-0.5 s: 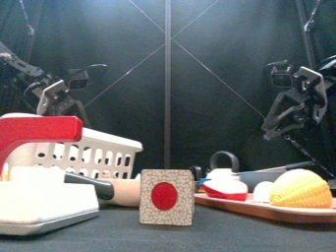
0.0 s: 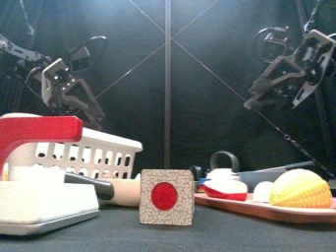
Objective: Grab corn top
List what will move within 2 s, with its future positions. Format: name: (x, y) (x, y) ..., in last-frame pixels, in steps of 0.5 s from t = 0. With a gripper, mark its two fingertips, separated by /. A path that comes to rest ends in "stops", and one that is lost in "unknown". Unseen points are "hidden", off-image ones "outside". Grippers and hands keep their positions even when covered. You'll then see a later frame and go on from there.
left gripper: (103, 117)/(100, 129) (110, 85)/(111, 103) (109, 85)/(110, 104) stops
right gripper: (250, 92)/(246, 106) (310, 150)/(286, 159) (315, 167)/(276, 173) (320, 183)/(266, 188) (322, 193)/(260, 196)

